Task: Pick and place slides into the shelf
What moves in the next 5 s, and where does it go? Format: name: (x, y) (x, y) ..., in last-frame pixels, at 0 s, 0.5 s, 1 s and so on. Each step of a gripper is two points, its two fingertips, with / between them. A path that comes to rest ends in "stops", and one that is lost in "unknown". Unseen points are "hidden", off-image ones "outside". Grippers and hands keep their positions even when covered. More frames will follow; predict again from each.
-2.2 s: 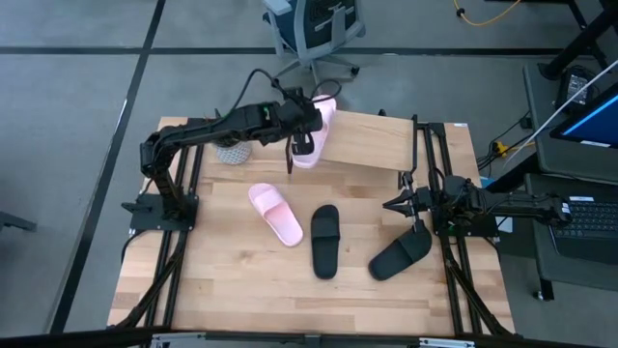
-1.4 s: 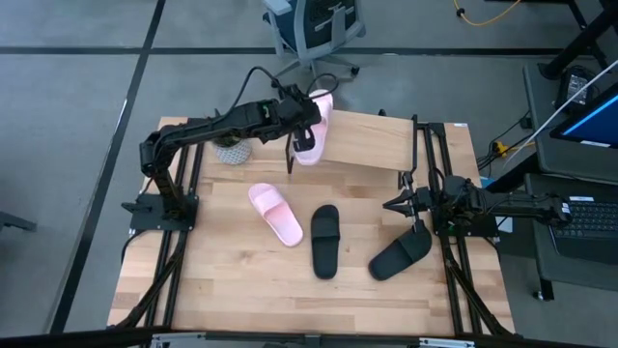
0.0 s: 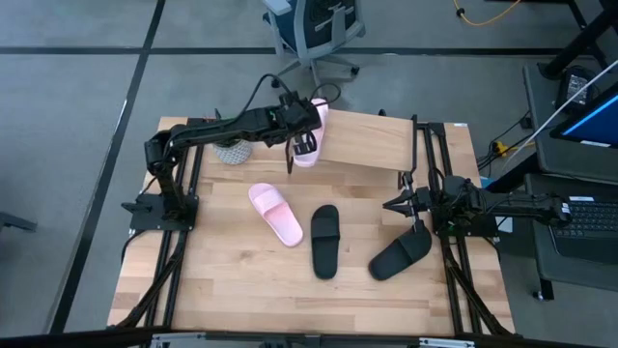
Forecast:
robot's left gripper: (307, 118)/(307, 118) (307, 118)/(307, 118) (307, 119)/(307, 119) (305, 122)/(305, 122) (305, 121)/(305, 123) (305, 119)/(306, 124) (305, 118)/(307, 127) (309, 123)/(310, 133) (296, 133)/(298, 144) (285, 159)/(288, 169) (285, 178)/(288, 187)

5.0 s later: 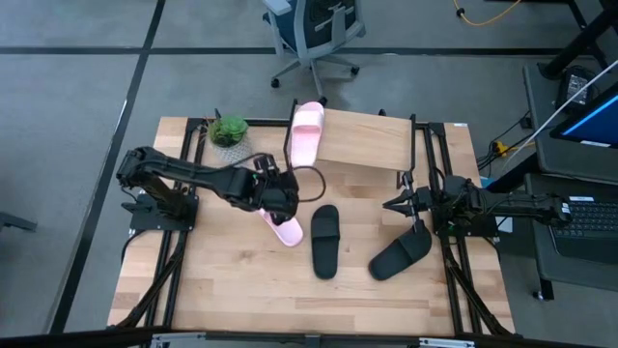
robot's left gripper: (285, 178)/(288, 187) (279, 192)/(283, 201) (279, 206)/(284, 214) (283, 214)/(286, 219) (286, 219)/(288, 223) (299, 228)/(299, 230) (296, 229)/(297, 231) (296, 225)/(298, 229) (291, 219)/(295, 229) (276, 214)/(281, 222) (277, 212)/(282, 220)

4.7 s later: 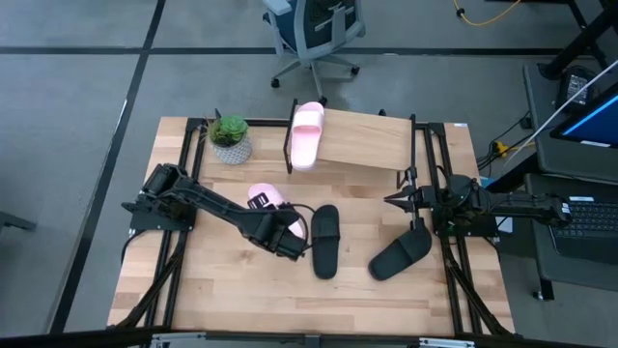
robot's left gripper: (276, 214)/(281, 222) (277, 208)/(282, 216) (276, 210)/(280, 216) (273, 210)/(277, 216) (271, 209)/(275, 214) (267, 206)/(271, 211) (266, 204)/(270, 210) (265, 203)/(269, 208) stops

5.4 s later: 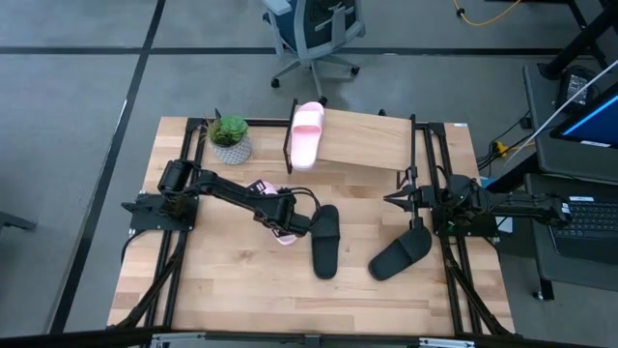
pink slide sandal: (273, 212) (282, 213) (292, 215) (296, 213) (305, 207) (325, 190) (344, 166) (351, 142) (353, 133) (355, 131) (356, 125)
robot's left gripper: (267, 204)/(267, 204) (272, 200)/(272, 200) (283, 201)/(283, 201) (288, 201)/(288, 201) (299, 197)/(299, 197) (319, 176)/(319, 176) (344, 146)/(344, 146) (347, 121)/(347, 121) (348, 109)/(348, 109) (352, 111)/(352, 111) (354, 109)/(354, 109)

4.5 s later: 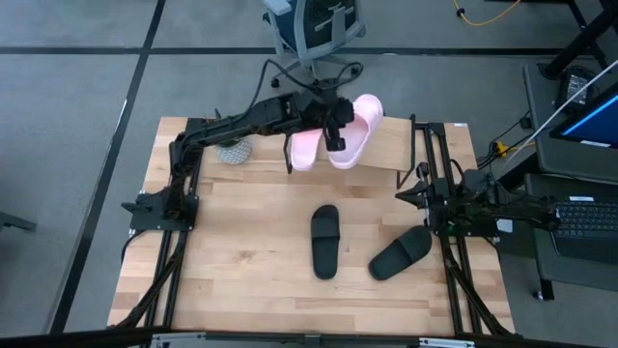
pink slide sandal: (355, 131) (356, 125) (353, 127) (349, 127) (345, 126) (342, 127) (339, 128) (336, 130) (334, 132) stops
robot's left gripper: (352, 111)/(352, 111) (354, 109)/(354, 109) (350, 110)/(350, 110) (344, 112)/(344, 112) (341, 110)/(341, 110) (337, 111)/(337, 111) (334, 114)/(334, 114) (332, 116)/(332, 116) stops

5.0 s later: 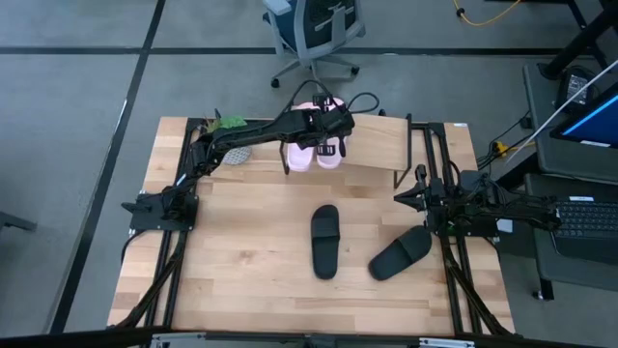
robot's left gripper: (331, 118)/(331, 119) (331, 119)/(331, 123) (333, 114)/(334, 120) (331, 124)/(332, 130) (347, 159)/(348, 165) (349, 181)/(350, 187) (309, 175)/(310, 181) (280, 179)/(281, 185) (264, 178)/(266, 183) (262, 179)/(263, 184) (263, 188)/(264, 193)
robot's right gripper: (394, 200)/(394, 198) (394, 200)/(394, 198) (394, 200)/(394, 198) (394, 200)/(394, 198) (393, 201)/(393, 200) (395, 206)/(394, 204) (399, 203)/(398, 201) (399, 193)/(399, 191) (368, 215)/(367, 214) (349, 232)/(349, 232) (336, 239)/(336, 239)

